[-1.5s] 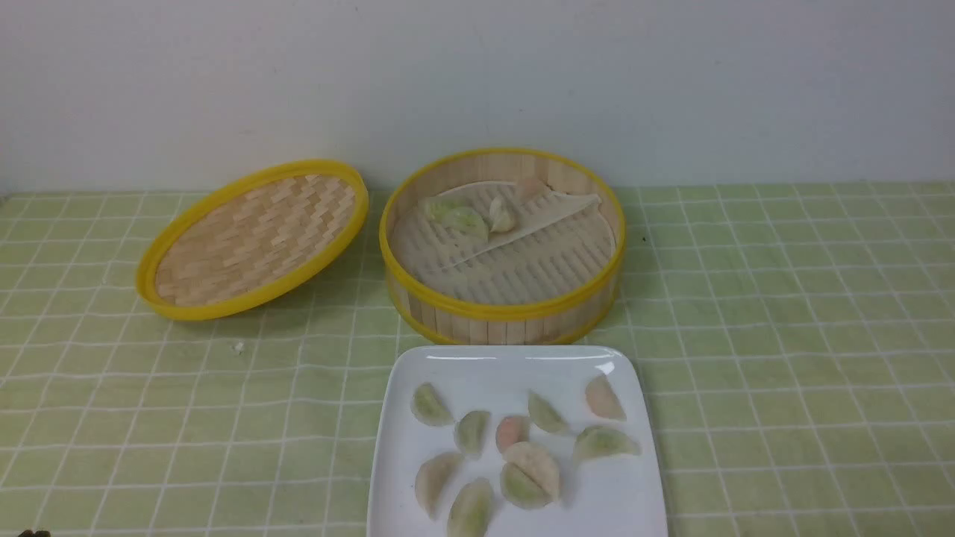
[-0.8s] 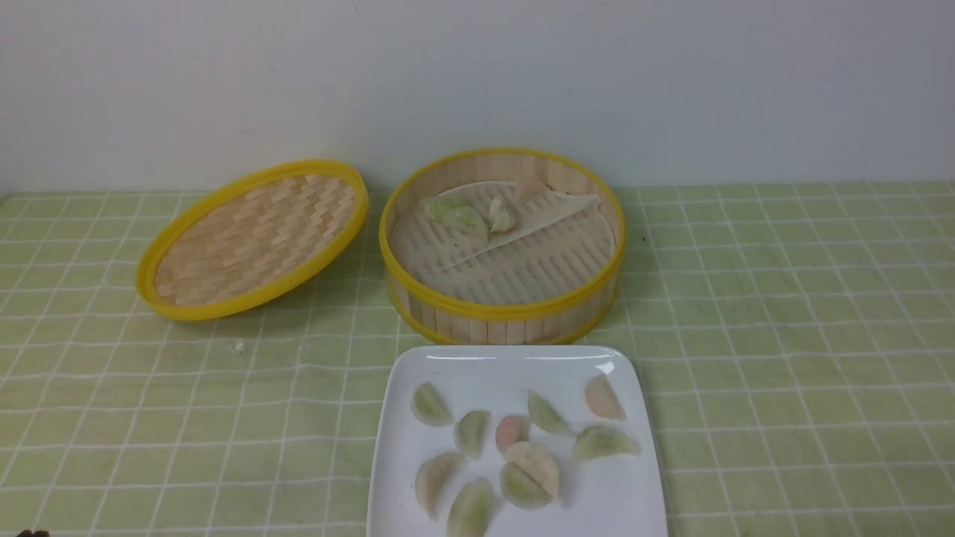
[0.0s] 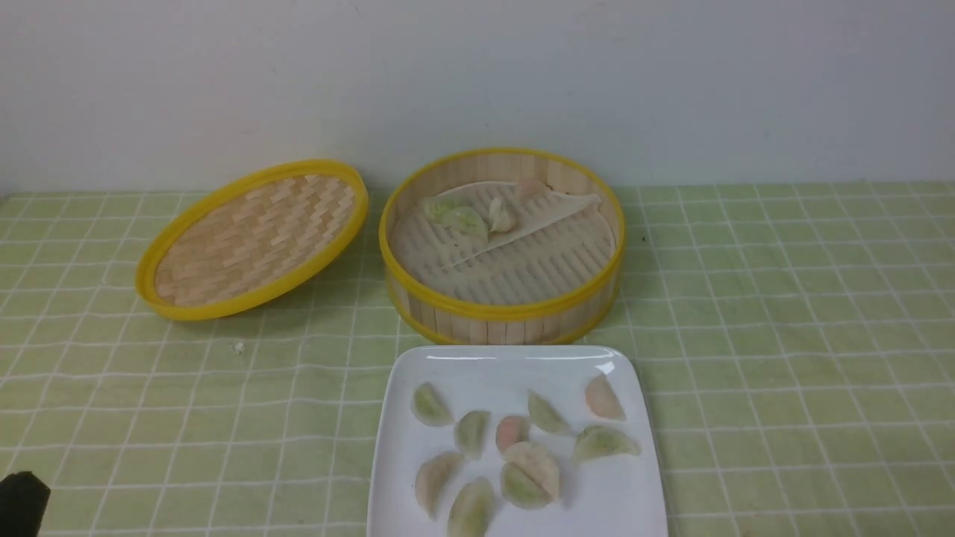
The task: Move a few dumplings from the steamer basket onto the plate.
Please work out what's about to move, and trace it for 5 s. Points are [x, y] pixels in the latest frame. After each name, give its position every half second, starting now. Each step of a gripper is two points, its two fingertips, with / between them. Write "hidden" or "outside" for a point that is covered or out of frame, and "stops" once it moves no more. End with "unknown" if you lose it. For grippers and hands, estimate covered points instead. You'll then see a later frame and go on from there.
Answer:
robot's left gripper: [41, 493]/[42, 493] outside [142, 282]/[142, 282] [355, 230]/[355, 230] [447, 177]/[447, 177] [466, 193]/[478, 203] [456, 214]/[485, 239] [433, 202]/[433, 202] [458, 177]/[472, 189] [457, 203]/[483, 226] [454, 226]/[456, 229]
robot's right gripper: outside outside outside [930, 335]/[930, 335] [923, 340]/[923, 340] [925, 362]/[925, 362] stops

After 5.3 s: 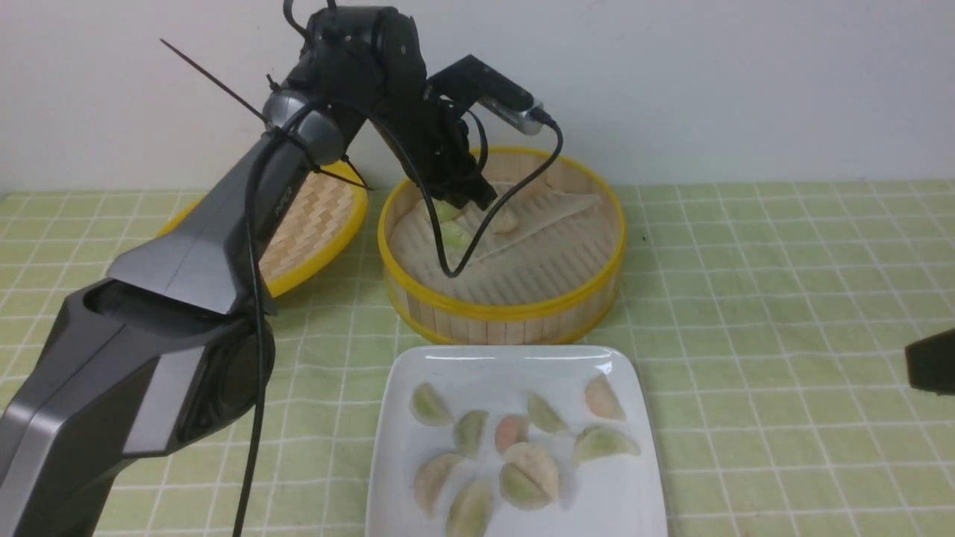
green dumpling: [455, 236] [455, 237] [454, 237] [448, 233] [463, 140] [448, 329] [433, 438] [420, 451] [409, 461] stops
robot's left gripper: [462, 199]/[462, 199] [423, 204]/[462, 221] [422, 235]/[471, 234] [436, 234]/[468, 234] [451, 136]/[485, 137] [395, 356]/[433, 363] [413, 411]/[446, 425] [392, 413]/[437, 435] [326, 335]/[326, 335] [159, 339]/[159, 339] outside
robot's right gripper: [923, 368]/[923, 368] [923, 369]/[923, 369] [917, 370]/[917, 370] [917, 377]/[917, 377] [918, 378]/[918, 378] [918, 379]/[918, 379] [917, 380]/[917, 380] [899, 334]/[899, 334] [713, 154]/[713, 154] [559, 136]/[578, 133] [512, 210]/[546, 199]

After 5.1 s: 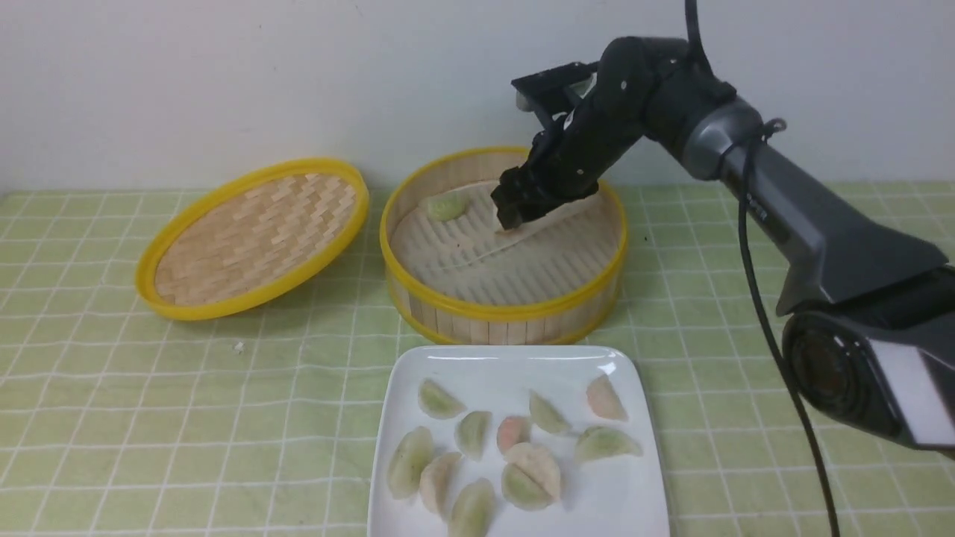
white dumpling: [506, 216] [503, 213] [500, 210] hidden hidden [508, 352] [487, 429] [480, 460] stops
robot's right gripper: [505, 218]/[537, 205] [498, 223]/[528, 208] [503, 238]/[522, 224] [494, 189]/[512, 181] [489, 178]/[511, 172] [532, 413]/[555, 398] [491, 449]/[517, 433] [484, 378]/[523, 354] [855, 161]/[855, 160] outside outside

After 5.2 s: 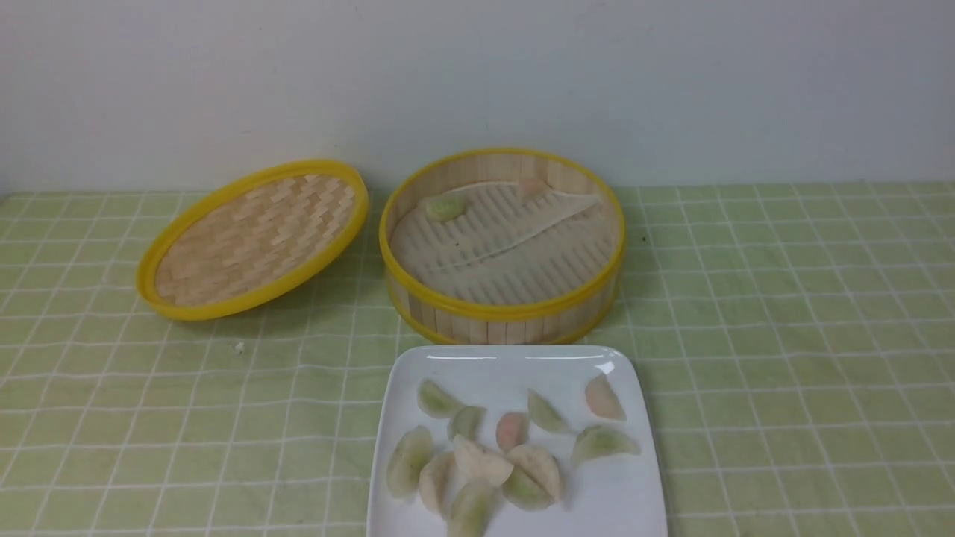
robot's left gripper: outside outside outside [56, 530]/[56, 530] outside stops

